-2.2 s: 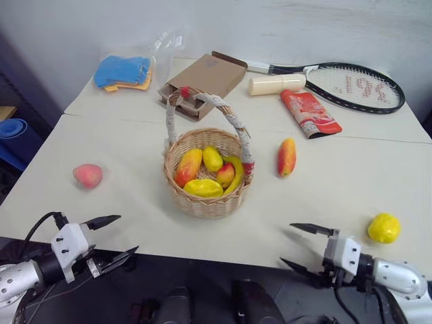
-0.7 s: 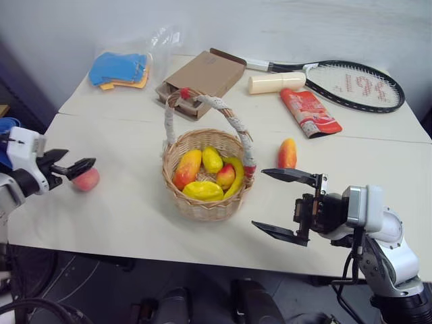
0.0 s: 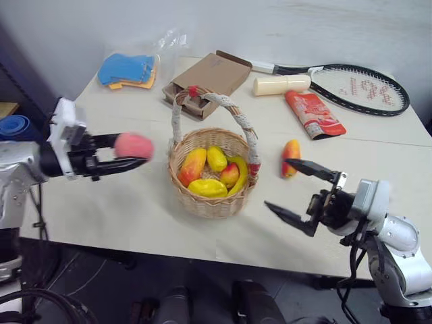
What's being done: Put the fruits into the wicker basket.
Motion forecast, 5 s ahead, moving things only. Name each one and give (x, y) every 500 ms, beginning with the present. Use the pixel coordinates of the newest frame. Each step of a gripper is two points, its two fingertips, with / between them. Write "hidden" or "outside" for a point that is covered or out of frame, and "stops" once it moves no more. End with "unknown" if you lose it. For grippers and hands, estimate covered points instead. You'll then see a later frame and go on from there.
pink peach: (134, 148) (225, 162) (234, 175) (233, 177) (233, 177) (233, 177) (233, 177) (233, 177) (233, 177) hidden (235, 166)
red-yellow mango: (288, 157) (288, 157) (288, 157) (288, 157) (288, 157) (288, 156) (287, 154) (302, 175) (280, 188) (209, 166) (203, 183)
left gripper: (135, 135)/(149, 159) (207, 134)/(217, 169) (178, 157)/(187, 194) (169, 163)/(178, 201) (168, 165)/(178, 204) (169, 166)/(180, 205) (170, 164)/(181, 204) (166, 166)/(175, 206) (158, 172)/(166, 212) (155, 177)/(166, 216) (163, 175)/(174, 214)
right gripper: (283, 160)/(263, 201) (333, 175)/(303, 202) (402, 235)/(367, 252) (374, 213)/(344, 223) (320, 169)/(297, 173) (297, 151)/(279, 154) (296, 151)/(279, 159) (310, 175)/(296, 189) (287, 189)/(279, 208) (218, 158)/(210, 184) (257, 156)/(245, 190)

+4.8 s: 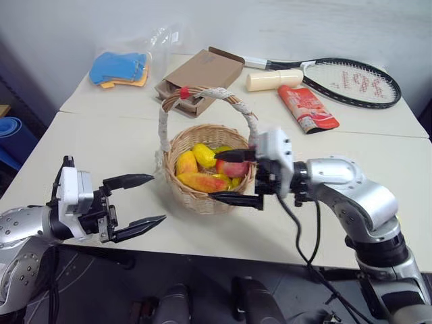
pink peach: (234, 165) (236, 166) (234, 166) (232, 167) (240, 168) (238, 167) (237, 166) (237, 165) (232, 164) (227, 165) (257, 165)
red-yellow mango: (202, 182) (205, 183) (202, 184) (200, 185) (209, 185) (207, 185) (208, 186) (209, 187) (205, 187) (199, 186) (227, 179)
yellow lemon: (385, 227) (385, 227) (385, 227) (386, 228) (391, 229) (381, 223) (310, 198) (240, 173) (205, 165) (199, 167) (230, 163)
wicker basket: (209, 161) (211, 161) (209, 162) (207, 163) (215, 163) (213, 163) (213, 163) (212, 163) (207, 163) (199, 163) (231, 159)
left gripper: (155, 177)/(167, 216) (175, 173)/(184, 212) (197, 170)/(204, 210) (214, 170)/(219, 213) (211, 173)/(217, 215) (206, 173)/(213, 215) (180, 176)/(193, 215) (155, 178)/(173, 215) (145, 176)/(166, 211) (147, 169)/(169, 206) (160, 166)/(178, 203)
right gripper: (213, 157)/(207, 195) (323, 154)/(302, 182) (396, 195)/(368, 220) (424, 238)/(400, 255) (390, 229)/(379, 220) (371, 221)/(357, 218) (300, 188)/(288, 200) (229, 156)/(219, 182) (233, 138)/(228, 171) (254, 132)/(252, 156) (259, 141)/(259, 153)

